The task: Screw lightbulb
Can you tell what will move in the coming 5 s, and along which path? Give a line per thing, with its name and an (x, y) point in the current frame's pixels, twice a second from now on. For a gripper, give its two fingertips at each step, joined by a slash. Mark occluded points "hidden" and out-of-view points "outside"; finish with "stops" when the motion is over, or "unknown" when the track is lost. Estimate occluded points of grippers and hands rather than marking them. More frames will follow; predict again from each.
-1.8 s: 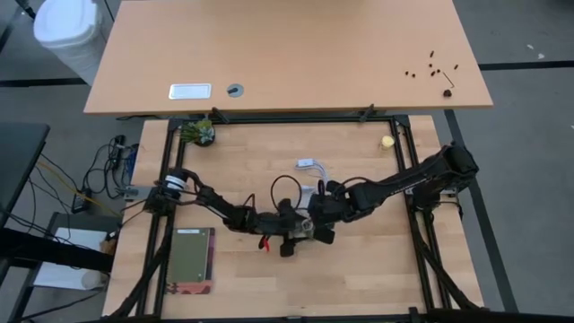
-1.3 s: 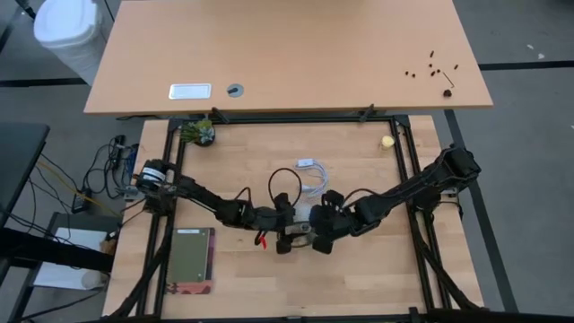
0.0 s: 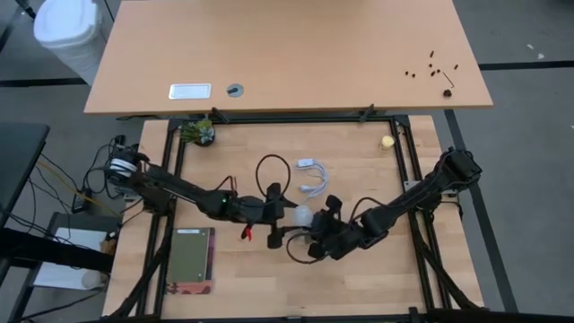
white lightbulb: (301, 216) (301, 216) (300, 215) (302, 219) (303, 225) (313, 222) (315, 221) (312, 222) (310, 223) stops
robot's left gripper: (301, 207)/(302, 226) (293, 209)/(292, 230) (292, 226)/(290, 246) (289, 224)/(287, 245) (287, 210)/(289, 230) (290, 204)/(293, 223) (303, 204)/(308, 222) (303, 203)/(307, 222) (301, 206)/(305, 224) stops

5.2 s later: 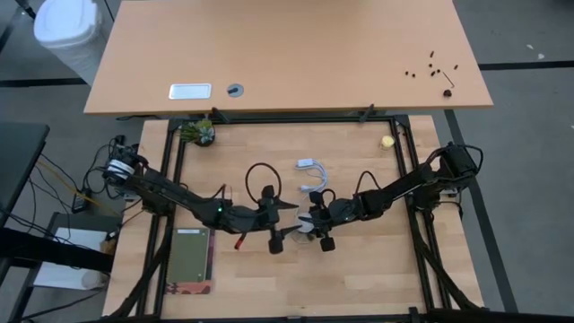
white lightbulb: (304, 223) (303, 223) (302, 223) (301, 223) (303, 223) (304, 222) (306, 220) (309, 218) (310, 211) (315, 204) (318, 200)
round metal lamp base: (303, 233) (303, 233) (303, 233) (303, 233) (303, 233) (305, 230) (309, 226) (315, 223) (318, 220) stops
robot's right gripper: (299, 231)/(297, 222) (299, 233)/(296, 221) (298, 232)/(296, 221) (298, 232)/(296, 221) (298, 233)/(297, 221) (299, 235)/(297, 221) (300, 237)/(297, 217) (303, 228)/(301, 211) (301, 218)/(301, 201) (311, 212)/(309, 196) (313, 205)/(310, 189)

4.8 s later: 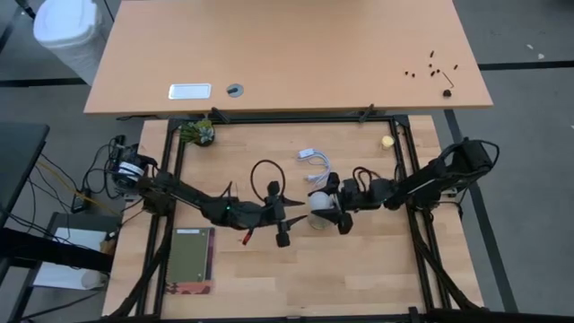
robot's left gripper: (305, 203)/(308, 215) (313, 201)/(317, 212) (321, 194)/(326, 206) (323, 194)/(327, 206) (324, 200)/(327, 208) (321, 211)/(323, 218) (316, 219)/(318, 227) (315, 224)/(317, 231) (312, 214)/(315, 223) stops
robot's right gripper: (311, 210)/(308, 194) (307, 207)/(304, 190) (307, 206)/(303, 190) (307, 207)/(302, 191) (308, 209)/(303, 193) (310, 214)/(304, 198) (312, 223)/(305, 206) (313, 218)/(309, 201) (319, 211)/(318, 195) (313, 215)/(312, 200) (318, 221)/(317, 204)

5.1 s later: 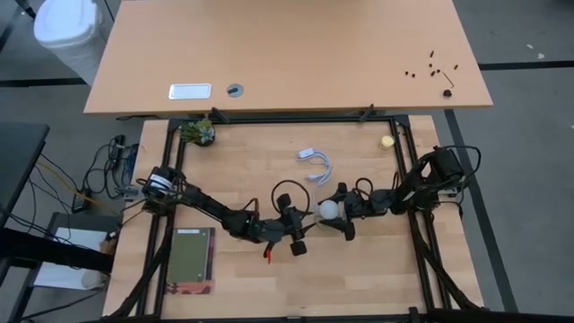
white lightbulb: (328, 210) (328, 210) (327, 211) (328, 213) (329, 214) (330, 216) (330, 211) (329, 208) (328, 209) (318, 210) (312, 210)
round metal lamp base: (326, 220) (326, 220) (326, 220) (327, 220) (327, 220) (327, 221) (327, 221) (326, 221) (324, 221) (315, 222) (308, 223)
robot's left gripper: (313, 213)/(317, 222) (314, 213)/(318, 223) (317, 213)/(320, 222) (316, 213)/(319, 222) (313, 214)/(315, 224) (318, 203)/(320, 213) (319, 205)/(321, 214) (319, 206)/(321, 216) (317, 204)/(320, 213) (309, 205)/(312, 215) (302, 207)/(305, 216)
robot's right gripper: (320, 221)/(318, 203) (323, 222)/(321, 203) (329, 223)/(327, 206) (319, 228)/(318, 211) (315, 228)/(313, 211) (320, 221)/(319, 204) (322, 219)/(321, 202) (335, 224)/(332, 207) (337, 230)/(333, 214) (325, 232)/(322, 215) (318, 230)/(315, 213)

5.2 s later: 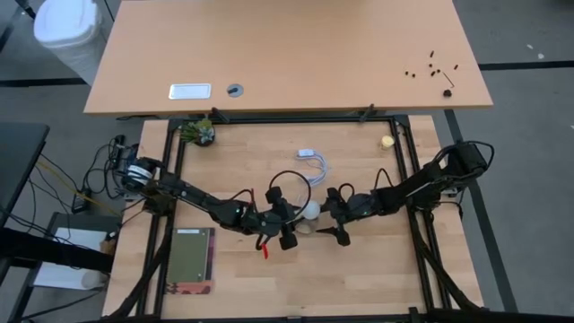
robot's left gripper: (302, 207)/(305, 217) (297, 212)/(300, 221) (293, 221)/(296, 231) (282, 227)/(285, 236) (282, 214)/(286, 222) (286, 218)/(289, 227) (285, 217)/(289, 229) stops
robot's right gripper: (316, 231)/(313, 213) (319, 231)/(317, 214) (330, 226)/(327, 208) (333, 217)/(329, 198) (331, 216)/(327, 195) (324, 215)/(317, 194) (321, 216)/(312, 195) (317, 221)/(309, 201) (309, 225)/(300, 204) (308, 228)/(299, 209) (308, 223)/(302, 209)

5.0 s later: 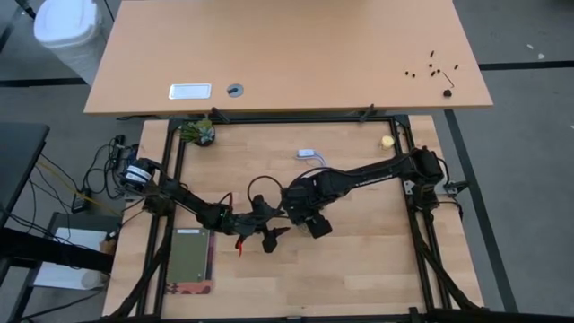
round metal lamp base: (307, 223) (311, 221) (313, 220) (313, 220) (313, 220) (313, 220) (314, 221) (315, 223) (318, 230) (318, 238) (318, 240)
robot's left gripper: (285, 213)/(290, 228) (288, 220)/(291, 237) (296, 221)/(299, 238) (310, 214)/(316, 230) (312, 210)/(319, 226) (314, 205)/(321, 221) (320, 210)/(323, 223) (320, 212)/(323, 223) (321, 218)/(323, 229) (323, 229)/(323, 240) (323, 228)/(323, 239)
robot's right gripper: (308, 222)/(302, 208) (312, 219)/(306, 205) (315, 215)/(310, 199) (315, 218)/(311, 201) (315, 220)/(311, 204) (313, 220)/(310, 204) (314, 223)/(311, 206) (315, 223)/(313, 207) (324, 227)/(319, 211) (327, 232)/(316, 217) (327, 235)/(315, 222)

